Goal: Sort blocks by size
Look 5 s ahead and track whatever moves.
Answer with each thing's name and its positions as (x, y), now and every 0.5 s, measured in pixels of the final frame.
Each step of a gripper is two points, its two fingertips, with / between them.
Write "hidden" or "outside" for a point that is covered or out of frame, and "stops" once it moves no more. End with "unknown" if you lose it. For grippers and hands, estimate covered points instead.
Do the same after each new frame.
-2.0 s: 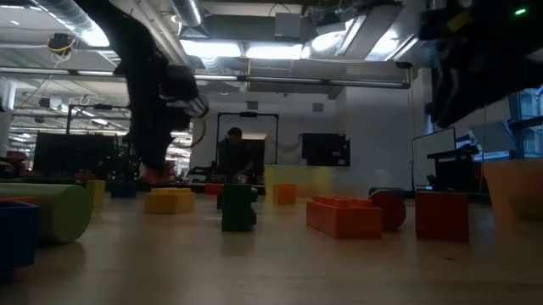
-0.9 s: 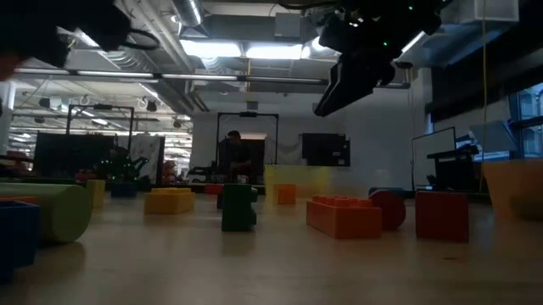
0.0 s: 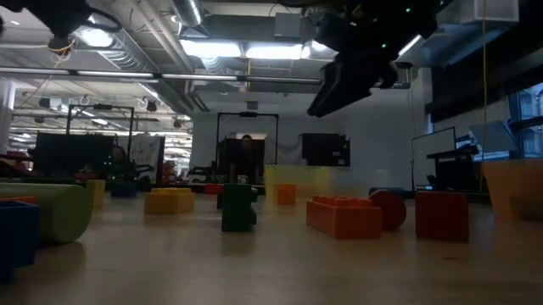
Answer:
small orange block: (284, 194) (284, 194) (284, 194) (274, 183) (259, 166) (237, 140) (232, 134) (229, 128) (167, 109) (44, 79) hidden
robot's left gripper: outside (81, 86)/(85, 71) (90, 86)/(93, 73) (133, 79)/(141, 69) (197, 74)/(203, 70) (221, 115)/(226, 120) (226, 128)/(230, 131) (228, 131)/(230, 133) (194, 118)/(194, 115) outside outside
robot's right gripper: (316, 117)/(309, 115) (288, 168)/(282, 161) (289, 196)/(283, 190) (285, 197)/(282, 194) (261, 173)/(260, 171) (235, 140)/(234, 139) (231, 135)/(230, 134) (233, 137)/(232, 136) (244, 151)/(244, 150) (249, 156)/(249, 159) (236, 188)/(241, 183)

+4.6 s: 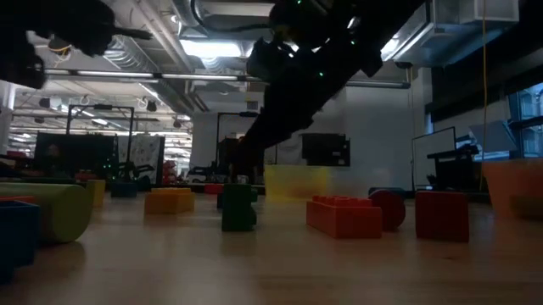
dark green block: (228, 198) (228, 198) (226, 198) (223, 196) (207, 174) (182, 134) (167, 111) (162, 103) (155, 94) (140, 79) (132, 71)
robot's left gripper: outside outside outside outside (125, 96)/(127, 86) (161, 95)/(159, 93) (167, 95)/(165, 92) (165, 96)/(164, 92) (162, 96)/(162, 94) (154, 95)/(152, 91) (58, 50)/(56, 35)
robot's right gripper: (240, 154)/(241, 157) (233, 193)/(238, 187) (235, 201)/(239, 194) (227, 208)/(228, 205) (212, 189)/(214, 186) (177, 136)/(180, 138) (165, 117)/(169, 120) (159, 106)/(162, 110) (156, 101)/(160, 105) (158, 105)/(164, 111) (186, 141)/(185, 142)

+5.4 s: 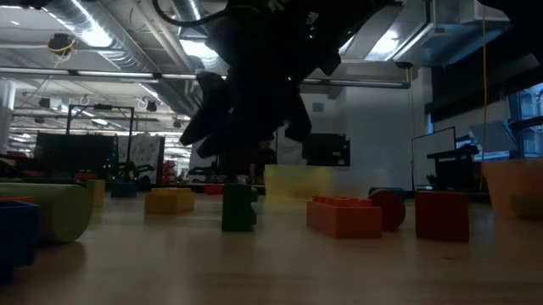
robot's left gripper: outside outside outside (131, 78)/(146, 64) (183, 117)/(192, 109) (158, 158)/(175, 151) (151, 186)/(169, 181) (159, 187)/(176, 182) (167, 186)/(188, 179) (168, 203)/(190, 197) (170, 210)/(189, 206)
robot's right gripper: (202, 154)/(185, 143) (196, 148)/(176, 130) (201, 169)/(181, 150) (262, 149)/(242, 136) (340, 117)/(324, 113) (414, 116)/(397, 116) (416, 116)/(399, 116) (415, 116)/(398, 116) (413, 117)/(395, 116) (412, 117)/(394, 116) (428, 110)/(409, 110)

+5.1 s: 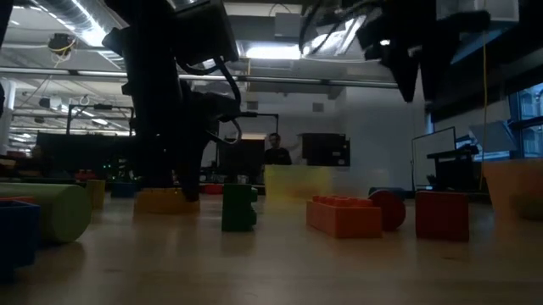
yellow studded brick: (166, 201) (233, 174) (318, 91) (307, 91) (303, 90) (308, 81) (312, 79) (314, 84) (339, 87) (390, 92) (478, 117)
robot's left gripper: (173, 210)/(189, 206) (242, 177)/(255, 167) (319, 89)/(326, 75) (306, 88)/(313, 77) (302, 86)/(309, 77) (309, 72)/(317, 62) (311, 70)/(319, 61) (310, 78)/(321, 64) (309, 83)/(322, 68) (307, 91)/(319, 80) (306, 91)/(319, 82)
robot's right gripper: (429, 101)/(410, 102) (413, 55)/(402, 59) (389, 83)/(393, 85) (341, 93)/(348, 96) (315, 80)/(326, 87) (302, 79)/(314, 88) (304, 80)/(311, 85) (305, 88)/(312, 91) (331, 95)/(337, 96) (378, 92)/(381, 98) (493, 94)/(494, 109)

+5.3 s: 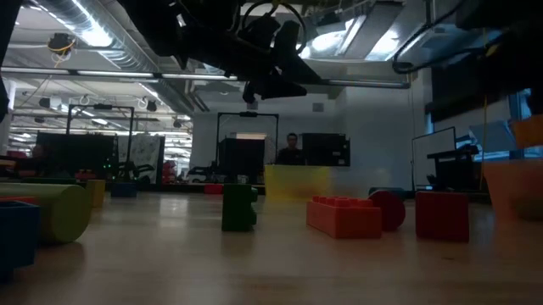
red cube: (442, 216) (442, 216) (442, 216) (442, 216) (442, 216) (442, 216) (442, 216) (457, 216) (472, 203) (432, 166) (372, 132)
robot's left gripper: (306, 91)/(319, 82) (306, 92)/(319, 82) (306, 91)/(318, 82) (282, 84)/(292, 78) (244, 113)/(254, 108) (241, 118)/(252, 113) stops
robot's right gripper: outside outside (485, 78)/(481, 99) (404, 62)/(392, 76) (413, 108)/(390, 119) (448, 141)/(410, 142) (454, 201)/(411, 194) (473, 225)/(430, 216) (458, 218)/(433, 214) (414, 155)/(397, 150) (368, 131)/(360, 127)

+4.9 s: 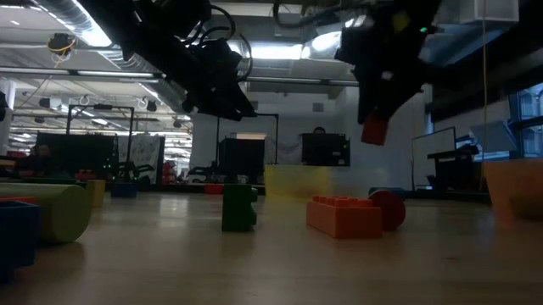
red cube: (375, 130) (359, 143) (350, 150) (346, 168) (343, 188) stops
red cylinder: (386, 210) (386, 210) (386, 210) (386, 210) (386, 210) (386, 210) (386, 210) (386, 210) (379, 208) (341, 184) (305, 143)
robot's left gripper: (241, 119)/(252, 113) (241, 118)/(252, 113) (243, 102)/(251, 97) (211, 63)/(214, 52) (182, 68)/(180, 54) (170, 72)/(167, 59) (160, 65)/(157, 54) (155, 58)/(154, 47) (154, 53)/(152, 44) (154, 64)/(152, 53) (154, 65)/(152, 55)
robot's right gripper: (372, 129)/(363, 124) (362, 139)/(357, 135) (354, 146)/(352, 143) (354, 147)/(351, 142) (347, 144)/(340, 139) (358, 134)/(343, 130) (391, 105)/(363, 107) (409, 150)/(371, 147) (409, 219)/(370, 211) (357, 193)/(335, 185) (307, 147)/(296, 140)

